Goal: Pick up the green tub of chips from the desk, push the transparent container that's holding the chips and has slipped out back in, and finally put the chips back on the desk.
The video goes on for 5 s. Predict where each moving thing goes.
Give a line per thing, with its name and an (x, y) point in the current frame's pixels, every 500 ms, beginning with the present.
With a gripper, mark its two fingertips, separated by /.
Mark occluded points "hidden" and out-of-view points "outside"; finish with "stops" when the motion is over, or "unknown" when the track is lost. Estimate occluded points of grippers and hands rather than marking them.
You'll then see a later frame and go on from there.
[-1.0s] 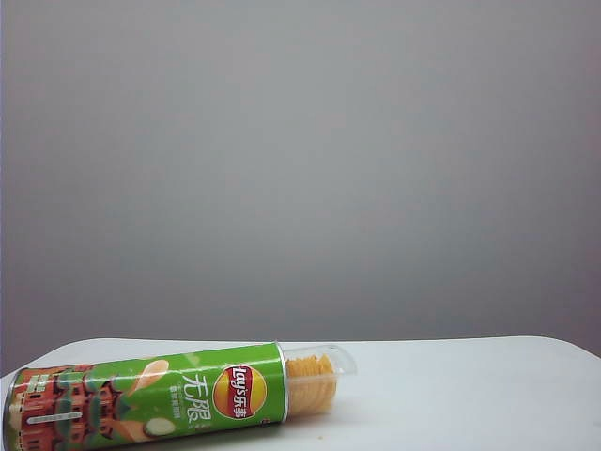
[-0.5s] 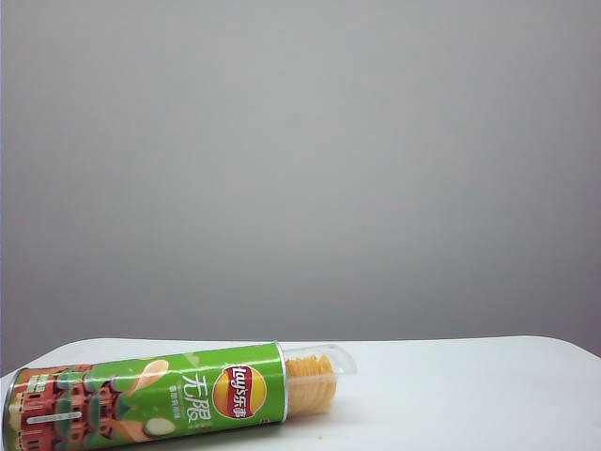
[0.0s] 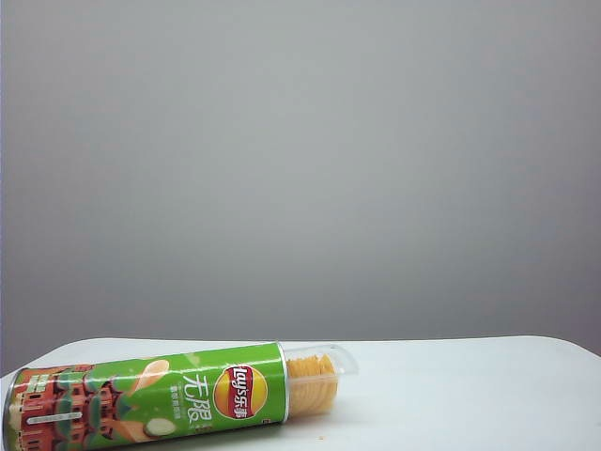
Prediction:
green Lay's chip tub: (147, 397) (147, 397) (147, 397) (147, 397) (149, 396) (152, 393) (173, 377) (239, 265) (253, 233) (257, 234) (279, 225)
transparent tray of chips: (218, 389) (218, 389) (218, 389) (218, 389) (218, 387) (219, 384) (240, 368) (303, 253) (316, 218) (316, 217) (288, 223)
robot's left gripper: outside (34, 77)/(43, 81) (93, 190)/(99, 208) (82, 293)/(79, 321) (85, 355)/(77, 385) (86, 395)/(80, 432) (96, 393)/(91, 422) (177, 275)/(174, 301) (189, 248)/(189, 271) (198, 249)/(199, 268) (221, 242)/(226, 261)
robot's right gripper: outside outside (572, 88)/(574, 90) (528, 156)/(529, 158) (523, 157)/(524, 159) (522, 161)/(523, 163) (521, 162)/(522, 163) (507, 181)/(513, 197) (431, 161)/(438, 194) (425, 180)/(426, 183) (391, 180)/(392, 183)

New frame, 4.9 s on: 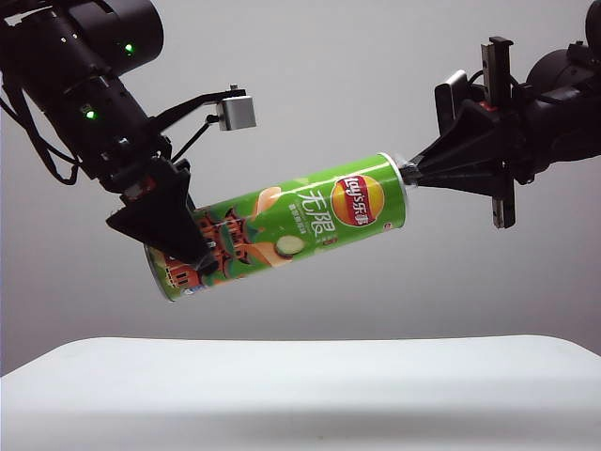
green Lay's chip tub: (277, 226) (293, 216) (293, 237) (255, 347) (257, 378) (256, 388) (256, 391) (256, 391) (258, 383) (258, 391) (257, 386)
robot's left gripper: (221, 242)/(225, 261) (237, 232)/(246, 247) (215, 239)/(226, 259) (191, 342)/(190, 371) (197, 383)/(190, 426) (188, 372)/(182, 427) (192, 284)/(200, 325) (66, 174)/(80, 219) outside outside outside
robot's right gripper: (391, 180)/(392, 184) (387, 175)/(387, 178) (406, 174)/(410, 188) (437, 168)/(441, 183) (438, 169)/(442, 184) (465, 228)/(473, 238) (463, 258)/(464, 259) (454, 163)/(455, 165) (554, 42)/(556, 44) outside outside

